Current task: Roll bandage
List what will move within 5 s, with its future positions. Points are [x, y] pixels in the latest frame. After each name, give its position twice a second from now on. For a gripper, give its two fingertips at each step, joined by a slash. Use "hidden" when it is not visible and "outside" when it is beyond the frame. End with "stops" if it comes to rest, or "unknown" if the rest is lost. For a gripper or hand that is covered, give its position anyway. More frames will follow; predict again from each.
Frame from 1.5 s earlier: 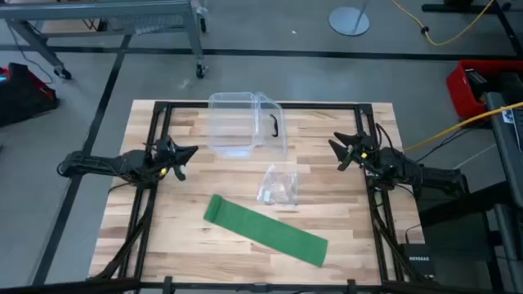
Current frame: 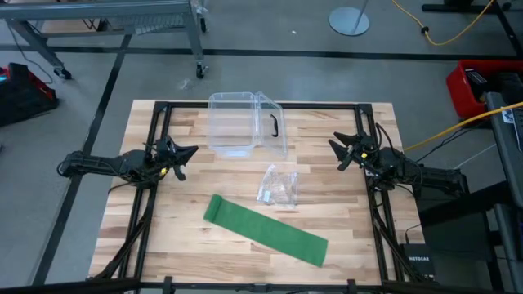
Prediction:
robot's left gripper: [199, 148]/[199, 148] [199, 148]/[199, 148] [199, 148]/[199, 148] [199, 148]/[199, 148] [195, 143]/[195, 143] [163, 123]/[163, 123] [184, 144]/[184, 144] [193, 167]/[193, 167] [194, 188]/[194, 188] [202, 202]/[202, 202] [201, 197]/[201, 197]
robot's right gripper: [328, 141]/[333, 134] [328, 141]/[333, 134] [328, 141]/[333, 134] [328, 141]/[334, 134] [329, 139]/[334, 133] [327, 144]/[330, 138] [325, 153]/[325, 147] [325, 156]/[324, 150] [323, 165]/[322, 161] [323, 172]/[323, 171] [309, 189]/[309, 189]

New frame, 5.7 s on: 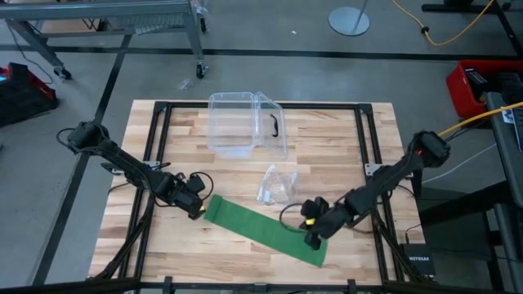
green bandage: [266, 231] [266, 231] [267, 231] [268, 231] [268, 232] [269, 232] [273, 233] [278, 236] [281, 237] [284, 238] [286, 239]
robot's left gripper: [199, 198]/[199, 198] [206, 201]/[206, 201] [212, 208]/[212, 208] [216, 210]/[216, 210] [218, 211]/[218, 211] [212, 206]/[212, 206] [212, 206]/[212, 206] [218, 209]/[218, 209] [229, 216]/[229, 216] [240, 222]/[240, 222] [243, 216]/[243, 216]
robot's right gripper: [300, 228]/[300, 228] [297, 236]/[297, 236] [296, 235]/[296, 235] [296, 235]/[296, 235] [300, 239]/[300, 239] [296, 245]/[296, 245] [309, 250]/[309, 250] stops

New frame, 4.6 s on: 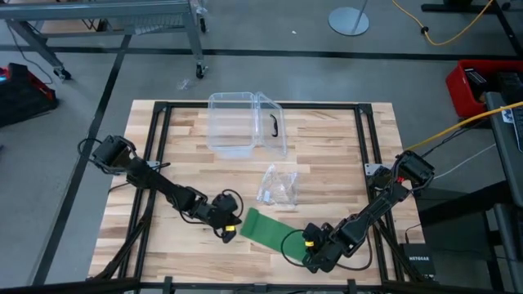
green bandage: [284, 238] [286, 239] [289, 241] [291, 241] [291, 241] [291, 241] [292, 241] stops
robot's left gripper: [242, 223]/[242, 223] [246, 218]/[246, 218] [257, 225]/[257, 225] [255, 221]/[255, 221] [265, 228]/[265, 228] [258, 214]/[258, 214] [253, 214]/[253, 214] [257, 224]/[257, 224] [263, 229]/[263, 229] [265, 229]/[265, 229] [271, 232]/[271, 232]
robot's right gripper: [308, 249]/[308, 249] [308, 249]/[308, 249] [307, 248]/[307, 248] [307, 248]/[307, 248] [306, 247]/[307, 247] [306, 246]/[306, 246] [304, 245]/[304, 245] [312, 244]/[312, 244] [319, 252]/[320, 252] [322, 257]/[322, 256] [323, 261]/[323, 260]

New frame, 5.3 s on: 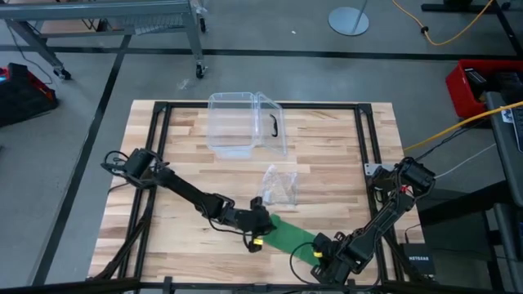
robot's left gripper: [276, 229]/[276, 229] [257, 216]/[257, 216] [270, 232]/[270, 232] [280, 233]/[280, 233] [287, 219]/[288, 226] [279, 215]/[281, 222] [265, 210]/[267, 218] [263, 226]/[267, 232] [268, 228]/[271, 233] [267, 227]/[271, 232] [269, 227]/[276, 234]
robot's right gripper: [323, 260]/[323, 260] [323, 260]/[323, 260] [322, 261]/[322, 261] [319, 257]/[319, 257] [318, 256]/[318, 256] [312, 250]/[313, 249] [316, 248]/[316, 248] [324, 240]/[325, 239] stops

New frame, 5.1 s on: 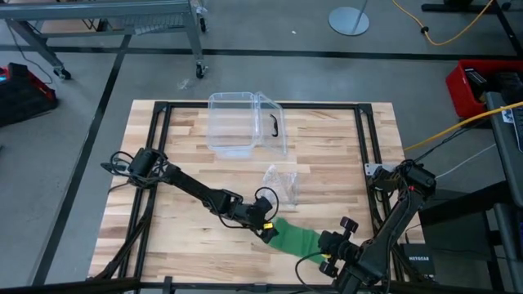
green bandage: [301, 243] [304, 245] [305, 245] [309, 246] [311, 247] stops
robot's left gripper: [272, 228]/[278, 235] [277, 234]/[283, 240] [278, 234]/[285, 239] [283, 236]/[291, 242] [289, 241]/[296, 246] [290, 239]/[297, 244] [292, 237]/[299, 242] [296, 241]/[303, 246] [290, 239]/[297, 244] [293, 239]/[295, 241] [295, 237]/[296, 239]
robot's right gripper: [325, 238]/[325, 238] [324, 237]/[324, 237] [323, 237]/[323, 237] [323, 237]/[323, 237] [324, 237]/[324, 237] [323, 240]/[323, 239] [321, 240]/[322, 240] [321, 240]/[321, 240] [321, 240]/[321, 240] [322, 244]/[322, 243] [322, 258]/[322, 258]

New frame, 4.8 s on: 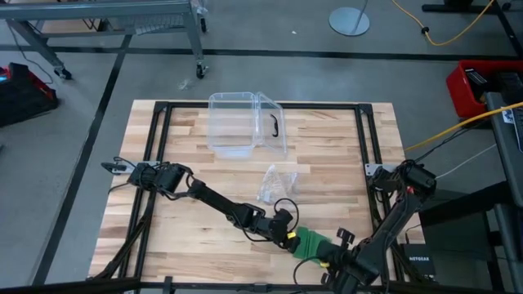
robot's left gripper: [294, 238]/[296, 240] [295, 236]/[297, 237] [286, 230]/[286, 231] [284, 225]/[284, 225] [289, 218]/[289, 218] [289, 232]/[289, 232] [296, 238]/[296, 238] [296, 234]/[296, 234] [293, 236]/[293, 236] [293, 239]/[293, 239] [287, 242]/[287, 242]
robot's right gripper: [326, 256]/[326, 255] [324, 258]/[324, 257] [332, 266]/[332, 266] [327, 264]/[327, 264] [337, 267]/[338, 267] [340, 273]/[340, 273] [336, 271]/[337, 271] [331, 256]/[331, 256] [320, 242]/[320, 242] [315, 247]/[315, 247] [305, 241]/[305, 241]

